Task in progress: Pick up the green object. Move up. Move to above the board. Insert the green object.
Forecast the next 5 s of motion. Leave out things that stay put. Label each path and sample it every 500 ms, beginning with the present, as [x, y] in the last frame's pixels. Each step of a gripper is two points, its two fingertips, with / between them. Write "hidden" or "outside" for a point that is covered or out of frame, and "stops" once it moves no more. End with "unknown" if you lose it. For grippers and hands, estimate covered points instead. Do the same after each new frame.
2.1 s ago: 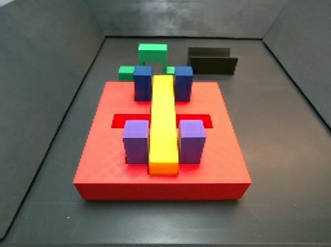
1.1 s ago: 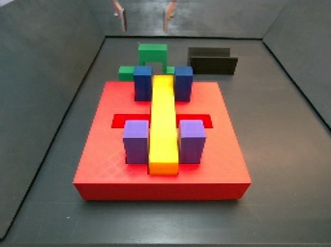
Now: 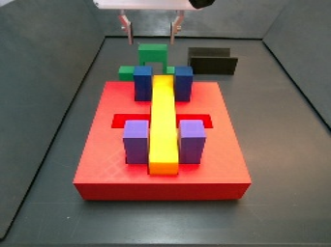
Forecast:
green arch-shaped block: [153, 65] [153, 65] [153, 65] [153, 65] [153, 65] [152, 65] [150, 64] [148, 62] [147, 58] [145, 32] [143, 2]
gripper: [171, 43]/[133, 43] [172, 49]/[134, 48] [171, 58]/[135, 57] [170, 63]/[134, 62] [168, 65]/[133, 64] [159, 63]/[143, 63] [157, 63]/[141, 62] [156, 61]/[140, 61] [156, 61]/[140, 60] [156, 33]/[138, 33] outside

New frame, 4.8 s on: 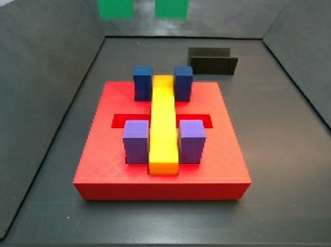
green arch-shaped block: [143, 2] hidden hidden [158, 7] [159, 34] [167, 70] [166, 83] [167, 92] [166, 94] [165, 94] [161, 97]
gripper: outside outside outside outside [173, 30]/[143, 29] [182, 69]/[155, 69] [180, 80]/[154, 79] [180, 89]/[155, 88] [179, 91]/[154, 89] [179, 91]/[154, 90] [173, 94]/[149, 93]

